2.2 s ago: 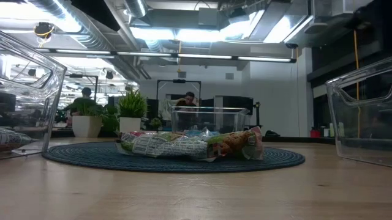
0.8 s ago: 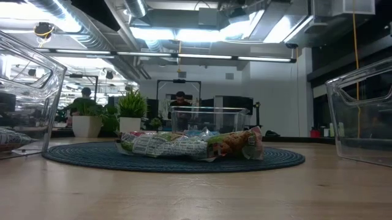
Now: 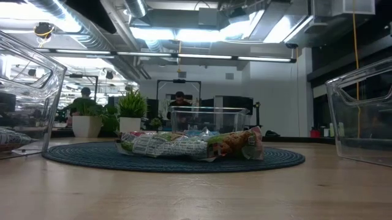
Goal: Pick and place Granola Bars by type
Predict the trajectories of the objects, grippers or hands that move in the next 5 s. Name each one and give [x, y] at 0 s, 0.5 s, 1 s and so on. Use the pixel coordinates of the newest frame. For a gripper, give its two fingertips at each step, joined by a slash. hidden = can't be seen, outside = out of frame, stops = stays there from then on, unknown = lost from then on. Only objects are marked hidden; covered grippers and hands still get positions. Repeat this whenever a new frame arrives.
red and silver granola bar: [208, 137] [208, 137] [208, 137] [208, 137] [208, 137] [208, 137] [209, 137] [211, 136] [222, 134] [237, 120] [244, 76]
round blue placemat: [173, 156] [173, 156] [173, 156] [173, 156] [173, 156] [173, 156] [173, 156] [173, 156] [177, 157] [183, 158] [184, 158]
robot's right gripper: outside [220, 4]/[224, 14] [221, 41]/[226, 47] [206, 78]/[212, 83] [203, 86]/[210, 90] [192, 108]/[199, 112] [191, 135]/[206, 140] [193, 142]/[206, 145] [199, 143]/[201, 143] [223, 128]/[224, 128] [223, 94]/[223, 95]

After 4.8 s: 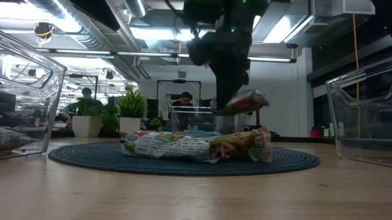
red and silver granola bar: [240, 103] [250, 36] hidden hidden hidden hidden [229, 49] [225, 73] [221, 92] [220, 90] [218, 89]
robot's left gripper: [118, 30]/[118, 29] [119, 29]/[119, 28] [119, 28]/[120, 28] [119, 28]/[120, 28] [122, 26]/[123, 25] [122, 26]/[123, 25] [125, 30]/[126, 29] stops
robot's right gripper: [221, 109]/[222, 109] [225, 53]/[225, 53] outside outside [229, 20]/[229, 20] [233, 35]/[233, 36] [220, 41]/[220, 41] [216, 62]/[216, 62] [213, 90]/[213, 90] [213, 91]/[213, 91] [210, 84]/[210, 84]

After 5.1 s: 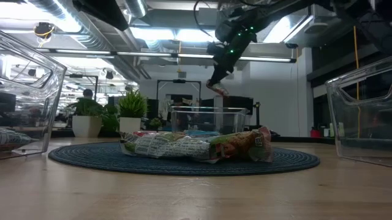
red and silver granola bar: [218, 89] [223, 104] [227, 123] [226, 126] [226, 128] [225, 130] [224, 133] stops
robot's right gripper: [210, 84]/[210, 84] [213, 101]/[213, 101] [218, 118]/[218, 118] [216, 123]/[216, 123] [216, 125]/[216, 125] [216, 125]/[217, 125] [218, 126]/[220, 126] [217, 124]/[219, 124] [214, 107]/[214, 107] [215, 79]/[215, 79] [222, 25]/[222, 25]

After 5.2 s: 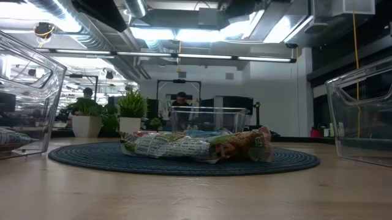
orange and green granola bar: [230, 145] [230, 145] [230, 145] [230, 145] [230, 145] [230, 145] [230, 145] [230, 145] [230, 145] [230, 145] [227, 135]
robot's left gripper: [123, 31]/[125, 30] [123, 31]/[124, 30] [123, 31]/[124, 30] [123, 31]/[124, 30] [120, 33]/[121, 32] [120, 33]/[120, 32] [119, 34]/[119, 33] [111, 43]/[111, 42] stops
robot's right gripper: [226, 13]/[226, 13] outside outside outside outside [249, 37]/[245, 44] [245, 53]/[241, 60] [249, 86]/[243, 92] [256, 121]/[251, 127] [259, 142]/[255, 145] [254, 152]/[253, 153]

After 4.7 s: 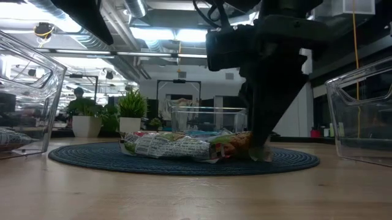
orange and green granola bar: [230, 145] [225, 129] [232, 97] [239, 66] [246, 34] [233, 49] [219, 64] [206, 79] [197, 87] [191, 105] [194, 117]
robot's right gripper: [257, 143]/[253, 146] [256, 135]/[255, 136] [237, 58]/[236, 59] [247, 61]/[247, 62] [262, 34]/[262, 35] [248, 41]/[248, 41] [234, 51]/[234, 51] [218, 80]/[218, 80] [209, 92]/[209, 92] [206, 103]/[206, 104] [210, 122]/[210, 122]

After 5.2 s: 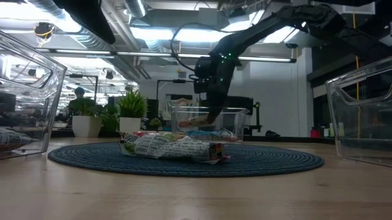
orange and green granola bar: [195, 122] [195, 122] [197, 129] [198, 135] stops
white and green granola bar: [173, 148] [173, 148] [173, 148] [173, 148] [173, 148] [173, 148] [173, 148] [173, 148] [173, 148] [173, 142] [173, 115]
robot's left gripper: [113, 43]/[113, 42] [113, 43]/[113, 42] [114, 43]/[113, 42] [116, 41]/[116, 40] [126, 40]/[124, 36] [146, 68]/[133, 59] [150, 102]/[131, 95] [151, 118]/[128, 113] [150, 144]/[129, 144] [141, 149]/[131, 148] [152, 95]/[151, 95]
robot's right gripper: [210, 123]/[210, 123] [210, 122]/[210, 122] [209, 123]/[210, 123] [211, 108]/[212, 109] [217, 39]/[217, 40] [240, 5]/[239, 7] [251, 15]/[250, 17] [248, 7]/[245, 16] [249, 5]/[244, 17] [249, 6]/[244, 17] [249, 10]/[245, 20]

